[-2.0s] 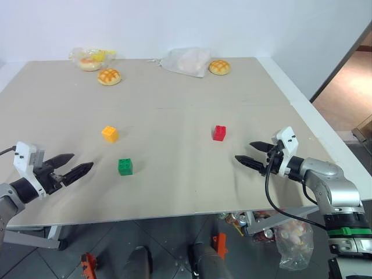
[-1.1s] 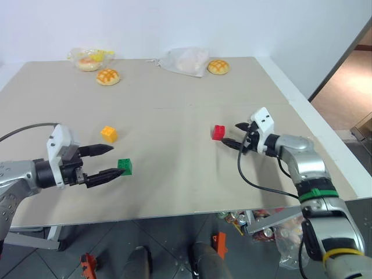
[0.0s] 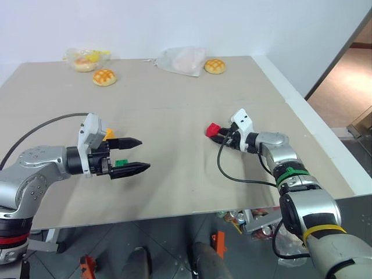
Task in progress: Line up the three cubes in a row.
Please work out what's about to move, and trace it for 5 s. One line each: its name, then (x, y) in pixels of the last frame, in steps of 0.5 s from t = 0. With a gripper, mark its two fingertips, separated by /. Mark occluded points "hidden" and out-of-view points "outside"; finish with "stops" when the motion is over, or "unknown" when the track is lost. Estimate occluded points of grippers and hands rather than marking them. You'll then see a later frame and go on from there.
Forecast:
red cube: (213, 131) (191, 156) (198, 159) (205, 158) stops
green cube: (122, 167) (122, 167) (122, 167) (122, 167) (121, 167) (121, 167) (124, 166) (128, 164) (133, 162) stops
left gripper: (142, 142)/(151, 165) (135, 146)/(144, 165) (133, 146)/(142, 165) (131, 147)/(141, 166) (98, 153)/(110, 170) (106, 165)/(117, 183) (114, 167)/(123, 181) (121, 168)/(126, 177) (127, 170)/(129, 172) (126, 168)/(130, 178) (123, 165)/(127, 178)
right gripper: (216, 130)/(208, 137) (195, 153)/(190, 164) (202, 155)/(198, 167) (208, 152)/(204, 165) (213, 136)/(212, 153) (201, 139)/(201, 161) (196, 139)/(196, 161) (196, 138)/(195, 161) (196, 138)/(195, 161) (196, 136)/(195, 159) (196, 133)/(195, 157)

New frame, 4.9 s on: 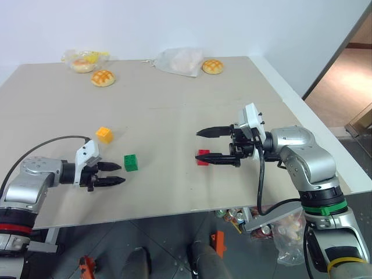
green cube: (131, 163) (131, 162) (132, 162) (131, 162) (131, 162) (132, 161) (141, 161) (163, 162) (174, 160) (178, 158) (178, 158)
left gripper: (121, 167)/(126, 180) (128, 158)/(134, 170) (130, 154)/(136, 169) (131, 150)/(138, 168) (134, 148)/(142, 168) (132, 154)/(139, 167) (139, 156)/(146, 167) (162, 156)/(168, 168) (173, 154)/(178, 166) (177, 152)/(182, 164) (163, 153)/(166, 170)
right gripper: (196, 134)/(195, 157) (196, 133)/(195, 155) (196, 132)/(195, 155) (195, 131)/(194, 154) (195, 131)/(194, 154) (195, 131)/(194, 154) (202, 134)/(200, 157) (218, 143)/(216, 164) (225, 144)/(222, 165) (224, 142)/(221, 163) (223, 140)/(219, 161)

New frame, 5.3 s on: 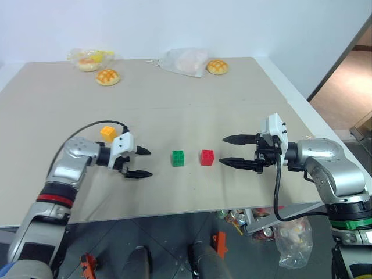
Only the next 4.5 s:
yellow cube: (109, 133) (109, 133) (110, 133) (110, 133) (110, 133) (131, 140) (151, 155) (149, 160) stops
left gripper: (151, 153)/(153, 174) (108, 145)/(123, 160) (90, 141)/(109, 150) (95, 137)/(112, 144) (103, 133)/(119, 138) (127, 138)/(136, 144) (148, 151)/(154, 161) (146, 155)/(150, 167) (139, 154)/(144, 170) (120, 153)/(126, 174)
right gripper: (222, 139)/(218, 160) (201, 113)/(194, 134) (188, 116)/(182, 137) (191, 119)/(184, 141) (196, 121)/(189, 143) (203, 127)/(196, 147) (213, 134)/(206, 154) (214, 134)/(206, 154) (214, 133)/(207, 154) (219, 131)/(211, 152)

